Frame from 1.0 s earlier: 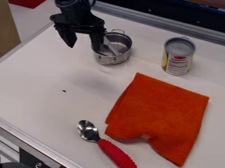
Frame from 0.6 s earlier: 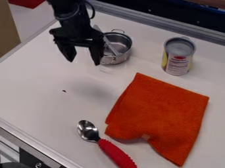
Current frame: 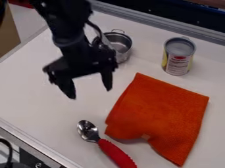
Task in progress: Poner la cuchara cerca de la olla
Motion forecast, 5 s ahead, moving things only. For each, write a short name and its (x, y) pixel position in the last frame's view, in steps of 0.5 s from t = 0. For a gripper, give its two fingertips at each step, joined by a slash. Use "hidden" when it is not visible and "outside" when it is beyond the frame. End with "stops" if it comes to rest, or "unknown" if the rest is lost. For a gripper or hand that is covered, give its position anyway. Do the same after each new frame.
spoon with red handle: (107, 146) (107, 146) (107, 146) (107, 147) (106, 149) (111, 138) (101, 104) (85, 67) (68, 65) (65, 71) (67, 74)
black robot gripper: (73, 99)/(109, 90) (93, 142)/(126, 121) (102, 161)/(131, 141) (102, 167)/(131, 156) (113, 167)/(131, 157) (116, 157)/(131, 147) (104, 118)/(120, 109) (80, 80)/(96, 77) (55, 73)/(68, 78) (50, 77)/(61, 83) (53, 81)/(64, 87)

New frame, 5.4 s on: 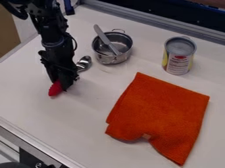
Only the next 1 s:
black robot gripper: (55, 84)/(66, 90) (51, 82)/(69, 91) (46, 70)/(72, 77)

